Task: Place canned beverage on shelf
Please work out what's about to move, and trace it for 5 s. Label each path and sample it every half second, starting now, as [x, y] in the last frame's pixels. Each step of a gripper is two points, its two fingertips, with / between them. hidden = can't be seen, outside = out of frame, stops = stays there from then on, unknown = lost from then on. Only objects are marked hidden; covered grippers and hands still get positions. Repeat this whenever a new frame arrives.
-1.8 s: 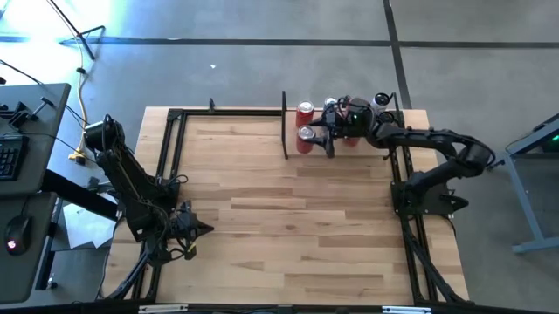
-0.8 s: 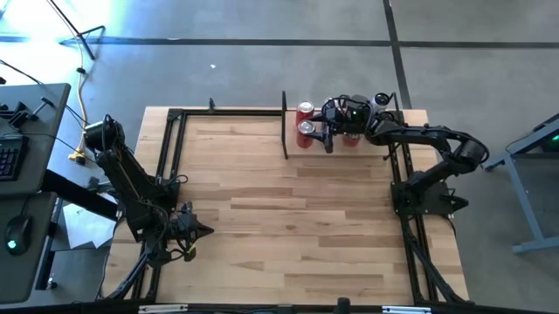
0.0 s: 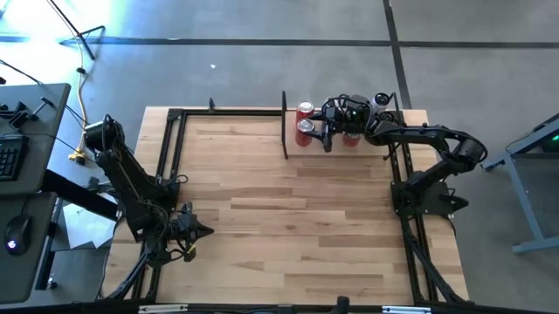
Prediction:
robot's left gripper: [214, 232]/[214, 232] [214, 232]/[214, 232] [214, 235]/[214, 235] [214, 236]/[214, 236] [214, 236]/[214, 236] [215, 236]/[215, 236] [218, 233]/[218, 233] [227, 224]/[227, 224] [238, 222]/[238, 222] [250, 213]/[250, 213] [254, 191]/[254, 191]
robot's right gripper: [304, 132]/[305, 120] [304, 131]/[306, 119] [304, 130]/[306, 118] [304, 131]/[307, 118] [301, 131]/[304, 118] [317, 138]/[318, 137] [319, 141]/[319, 141] [314, 136]/[314, 136] [310, 133]/[310, 133] [306, 142]/[306, 142] [295, 141]/[295, 141]

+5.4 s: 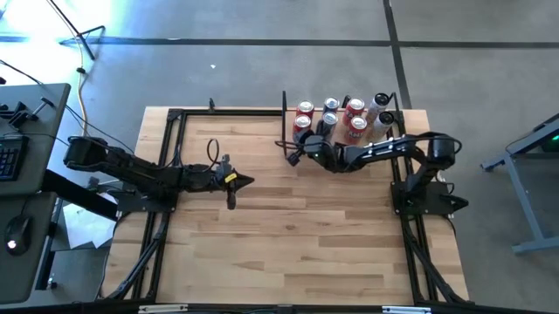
robot's left gripper: [254, 181]/[254, 181] [255, 181]/[255, 181] [256, 180]/[256, 180] [251, 158]/[251, 158] [244, 144]/[244, 144] [230, 143]/[230, 143] [222, 148]/[222, 148] [215, 149]/[215, 149] [213, 142]/[213, 142] [217, 152]/[217, 152] [216, 148]/[216, 148]
robot's right gripper: [293, 133]/[293, 133] [299, 134]/[299, 134] [308, 162]/[308, 162] [331, 161]/[331, 161] [350, 154]/[350, 154] [353, 158]/[353, 158] stops

